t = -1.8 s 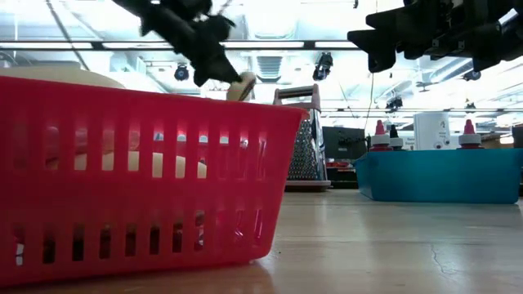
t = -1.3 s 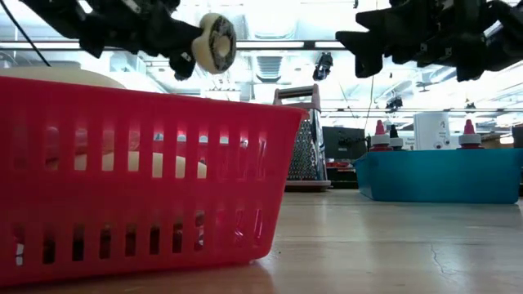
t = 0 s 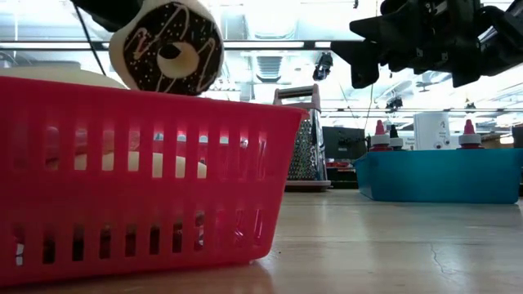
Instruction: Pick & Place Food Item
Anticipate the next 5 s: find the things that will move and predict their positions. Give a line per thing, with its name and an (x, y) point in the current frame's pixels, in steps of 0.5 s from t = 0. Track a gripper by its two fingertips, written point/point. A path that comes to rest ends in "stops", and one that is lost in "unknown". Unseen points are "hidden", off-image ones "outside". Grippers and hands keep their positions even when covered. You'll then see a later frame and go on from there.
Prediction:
chocolate frosted toy donut: (167, 48) (187, 48) (196, 47) (195, 39) (193, 37) (191, 78) (188, 91) (183, 95) (180, 97) (182, 90) (188, 84)
red plastic basket: (145, 180) (145, 180) (145, 180) (145, 180) (145, 180) (145, 180) (142, 179) stops
robot's left gripper: (152, 13)/(152, 12) (173, 5)/(173, 5) (177, 11)/(177, 11) outside outside (167, 32)/(167, 32) (143, 60)/(143, 60) (150, 64)/(136, 56) (183, 85)/(137, 55) (186, 73)/(115, 23) (194, 68)/(142, 33)
robot's right gripper: (349, 27)/(331, 46) (349, 33)/(331, 52) (349, 36)/(332, 54) (349, 36)/(331, 54) (346, 35)/(329, 53) (346, 34)/(329, 53) (346, 34)/(329, 53) (346, 35)/(329, 54) (346, 37)/(329, 55) (346, 39)/(330, 58) (347, 43)/(330, 61)

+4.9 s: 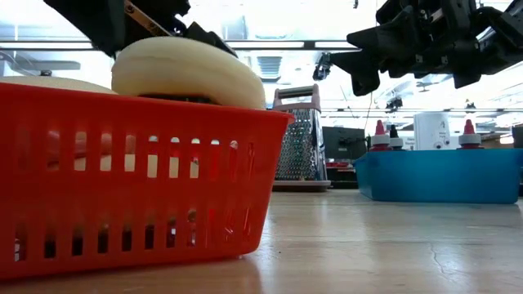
robot's left gripper: (182, 69)/(121, 28) (239, 46)/(223, 34) (207, 57)/(203, 45) (191, 68)/(190, 59) (166, 101)/(161, 96) (172, 99)/(172, 96) (176, 107)/(179, 102) (183, 102)/(187, 99) (181, 99)/(188, 100) (183, 96)/(191, 97) (185, 95)/(193, 95)
robot's right gripper: (346, 40)/(330, 58) (352, 50)/(333, 66) (322, 80)/(305, 89) (282, 123)/(270, 124) (287, 110)/(271, 112) (294, 121)/(277, 121) (293, 119)/(274, 116) (263, 143)/(240, 138) (240, 158)/(214, 152) (232, 169)/(208, 158) (226, 178)/(200, 165)

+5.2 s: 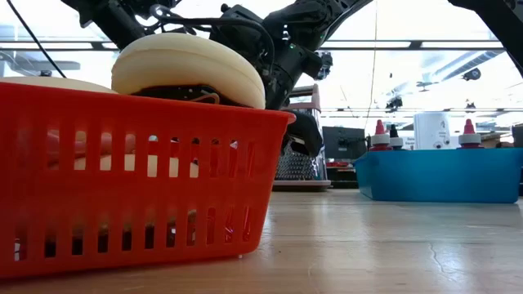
black squeeze bottle: hidden hidden hidden hidden (281, 165) (291, 106) (300, 58) (312, 51) (334, 38) (350, 27) (356, 26)
robot's left gripper: (186, 94)/(194, 94) (187, 93)/(195, 93) (186, 94)/(194, 95) (186, 95)/(193, 95) (187, 94)/(194, 95) (209, 77)/(215, 73) (257, 27)/(255, 11) (297, 11)/outside (322, 11)/outside outside (339, 10)/outside
robot's right gripper: (225, 175)/(198, 162) (215, 204)/(187, 194) (222, 199)/(211, 196) (249, 194)/(241, 194) (286, 183)/(282, 182) (288, 106)/(286, 108) (301, 68)/(301, 70) (308, 62)/(308, 64) (329, 50)/(329, 53) (342, 39)/(342, 42) (349, 39)/(348, 43)

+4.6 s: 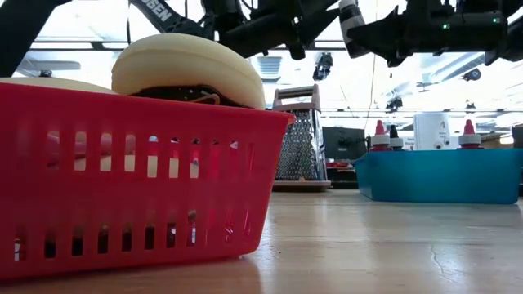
black squeeze bottle: (353, 24) (356, 26) (356, 29) (355, 29) (355, 29) (355, 29) (355, 29) (356, 29) (356, 29) (357, 34) (358, 36)
robot's left gripper: outside (338, 15)/outside (335, 11)/outside (346, 3)/outside outside outside outside stops
robot's right gripper: (343, 40)/(343, 43) (349, 36)/(349, 40) (349, 40)/(349, 43) (349, 40)/(349, 43) (349, 40)/(349, 43) (349, 39)/(349, 43) (349, 40)/(349, 43) (349, 39)/(349, 42) (349, 40)/(349, 43) (348, 48)/(349, 54) (351, 81)/(353, 86)

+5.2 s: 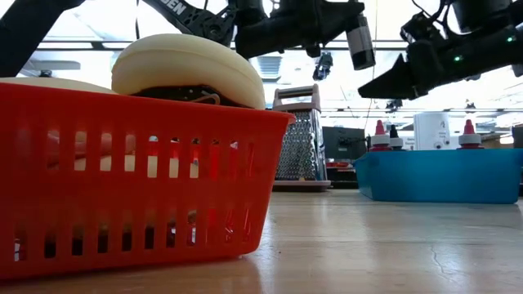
black squeeze bottle: (359, 35) (386, 52) (413, 69) (412, 96) (420, 124) (421, 146) (421, 156) stops
robot's left gripper: outside outside (417, 27)/(421, 20) (417, 55)/(422, 49) (428, 81)/(434, 76) (429, 104)/(436, 99) (429, 104)/(436, 98) (431, 103)/(442, 93) (432, 95)/(442, 85) (432, 92)/(442, 82) (412, 45)/(419, 34)
robot's right gripper: (357, 92)/(359, 96) (393, 84)/(404, 84) (398, 82)/(412, 80) (419, 77)/(438, 74) stops

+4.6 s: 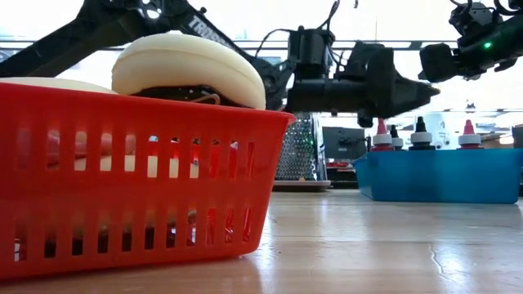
robot's left gripper: (432, 85)/(442, 74) (403, 32)/(410, 21) (338, 4)/outside (257, 17)/(256, 8) (210, 41)/(209, 34) (201, 85)/(203, 80) (193, 100)/(195, 96) (195, 115)/(196, 113) (214, 138)/(215, 138) (219, 147)/(219, 144) (207, 160)/(208, 155)
robot's right gripper: (418, 77)/(435, 74) (417, 77)/(434, 74) (416, 77)/(433, 74) (411, 80)/(426, 78) (389, 70)/(400, 71) (348, 68)/(358, 65) (327, 68)/(333, 66) (332, 54)/(334, 57) (338, 62)/(340, 64) (349, 61)/(349, 64) (350, 64)/(349, 66)

